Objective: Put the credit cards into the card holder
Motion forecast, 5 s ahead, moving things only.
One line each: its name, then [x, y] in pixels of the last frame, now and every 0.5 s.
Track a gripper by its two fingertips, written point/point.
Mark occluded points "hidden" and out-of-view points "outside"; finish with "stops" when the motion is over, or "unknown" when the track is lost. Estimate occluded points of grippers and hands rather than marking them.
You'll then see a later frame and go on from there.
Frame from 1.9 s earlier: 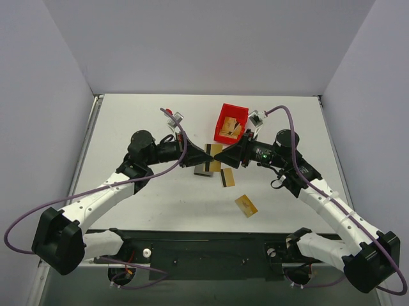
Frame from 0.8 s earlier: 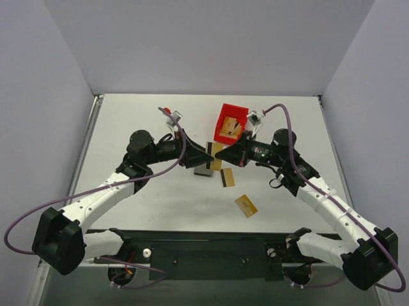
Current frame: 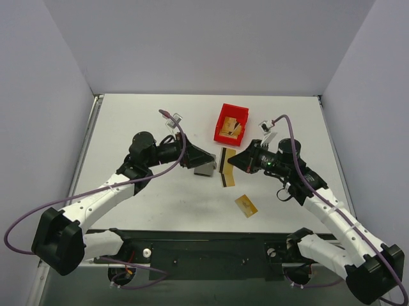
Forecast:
gold credit card with black stripe: [228, 161] [235, 168] [234, 164] [218, 151] [214, 157] [220, 162] [219, 164] [217, 163] [215, 160] [209, 160] [202, 163]
robot's left gripper: [210, 155]/[214, 158] [220, 157]/[224, 158] [209, 154]/[216, 154] [184, 154]/[195, 152] [181, 158]/[191, 157] [184, 160]/[193, 159] [192, 162]/[192, 162] [197, 168]/[197, 168] stops
robot's right gripper: [229, 159]/[229, 159] [236, 166]/[236, 166] [237, 166]/[237, 166] [221, 148]/[221, 148] [211, 155]/[211, 155] [222, 160]/[222, 160] [219, 161]/[219, 161] [217, 160]/[217, 160] [215, 158]/[215, 158] [205, 157]/[205, 157] [200, 162]/[200, 162]

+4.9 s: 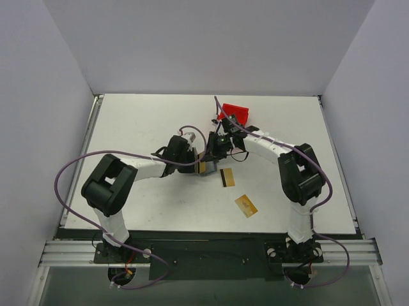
gold credit card with black stripe: [202, 163] [201, 166] [200, 166] [198, 166] [199, 166] [202, 165] [210, 161] [216, 160] [216, 162] [214, 163] [212, 163]
robot's left gripper: [198, 170]/[198, 170] [193, 170]/[193, 170] [176, 173]/[176, 173] [190, 146]/[190, 146] [193, 162]/[193, 162] [188, 162]/[188, 162] [189, 162]/[189, 162] [190, 162]/[190, 162] [191, 162]/[191, 162] [191, 162]/[191, 162] [200, 160]/[200, 160]
robot's right gripper: [200, 161]/[200, 161] [199, 164]/[199, 164] [197, 164]/[197, 164] [198, 164]/[198, 164] [198, 163]/[198, 163] [201, 163]/[201, 163] [210, 160]/[210, 160] [216, 158]/[216, 158] [217, 161]/[217, 161] [214, 161]/[214, 161] [212, 161]/[212, 161]

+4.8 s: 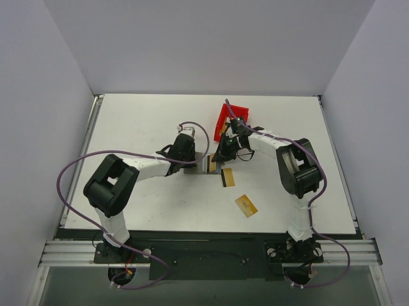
gold credit card with black stripe: [212, 163] [211, 163] [213, 163] [217, 162] [220, 162] [221, 162] [221, 163] [222, 163] [219, 164] [216, 165] [220, 162]
robot's left gripper: [194, 161]/[194, 161] [209, 157]/[209, 157] [204, 161]/[204, 161] stops
robot's right gripper: [212, 161]/[212, 161] [211, 161]/[211, 161] [212, 161]/[212, 161] [220, 160]/[220, 160] [221, 160]/[221, 160] [221, 160]/[221, 160] [222, 161]/[222, 161] [222, 162]/[222, 162] [218, 162]/[218, 162] [215, 163]/[215, 163] [222, 161]/[222, 161]

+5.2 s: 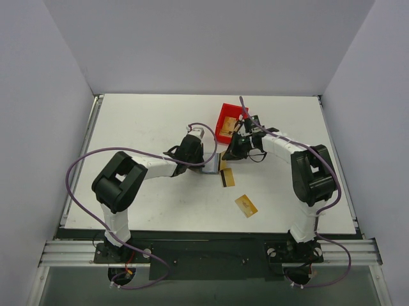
gold credit card with black stripe: [222, 161] [220, 161] [221, 164] [221, 164] [220, 160] [218, 162] [217, 162] [218, 162] [214, 161] [211, 162] [208, 163]
robot's left gripper: [203, 161]/[203, 161] [203, 161]/[203, 161] [203, 161]/[203, 161] [203, 161]/[203, 161] [203, 161]/[203, 161] [203, 161]/[203, 161] [200, 161]/[200, 161] [192, 162]/[192, 162] stops
robot's right gripper: [222, 159]/[222, 159] [220, 159]/[220, 159] [220, 162]/[220, 162] [220, 162]/[220, 162] [220, 158]/[220, 158] [218, 159]/[218, 159] [218, 160]/[218, 160] [218, 160]/[218, 160] [214, 159]/[214, 159] [211, 161]/[211, 161] [207, 161]/[207, 161]

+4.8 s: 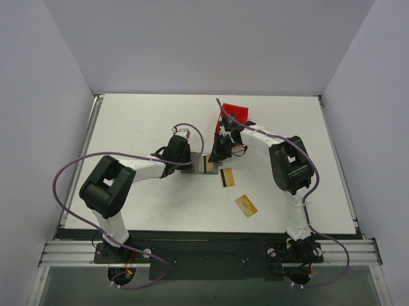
gold credit card with black stripe: [209, 163] [206, 164] [205, 164] [209, 166] [210, 178] [209, 179] [213, 178] [223, 176] [225, 178] stops
grey card holder: [199, 163] [197, 163] [195, 164] [198, 166] [200, 177] stops
robot's left gripper: [191, 163]/[191, 163] [191, 164]/[191, 164] [189, 163]/[189, 163] [188, 165]/[188, 165] [190, 179]/[190, 179] [192, 175]/[192, 175] [196, 177]/[196, 177] [197, 175]/[197, 175] [207, 165]/[207, 165] [215, 178]/[215, 178] [210, 180]/[210, 180]
robot's right gripper: [209, 162]/[209, 162] [203, 163]/[203, 163] [205, 163]/[205, 163] [210, 165]/[210, 165] [210, 176]/[210, 176] [208, 179]/[208, 179] [210, 174]/[210, 174] [224, 175]/[224, 175] stops

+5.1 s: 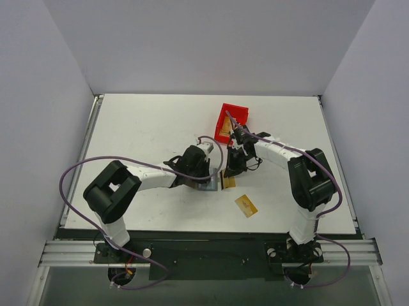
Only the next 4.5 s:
gold credit card with black stripe: [225, 178] [225, 178] [224, 179] [224, 178] [219, 172] [216, 175] [215, 177] [212, 177] [208, 176] [203, 176]
robot's left gripper: [209, 179]/[209, 179] [203, 178]/[203, 178] [198, 179]/[198, 179] [197, 180]/[197, 180] [197, 180]/[197, 180] [197, 180]/[197, 180] [197, 180]/[197, 180] [197, 180]/[197, 180] [195, 182]/[195, 182] [194, 171]/[194, 171]
robot's right gripper: [225, 177]/[225, 177] [225, 177]/[225, 177] [225, 177]/[225, 177] [224, 175]/[224, 175] [218, 170]/[218, 170] [215, 173]/[215, 173] [214, 175]/[214, 175] [211, 176]/[211, 176] [206, 173]/[206, 173] [202, 174]/[202, 174]

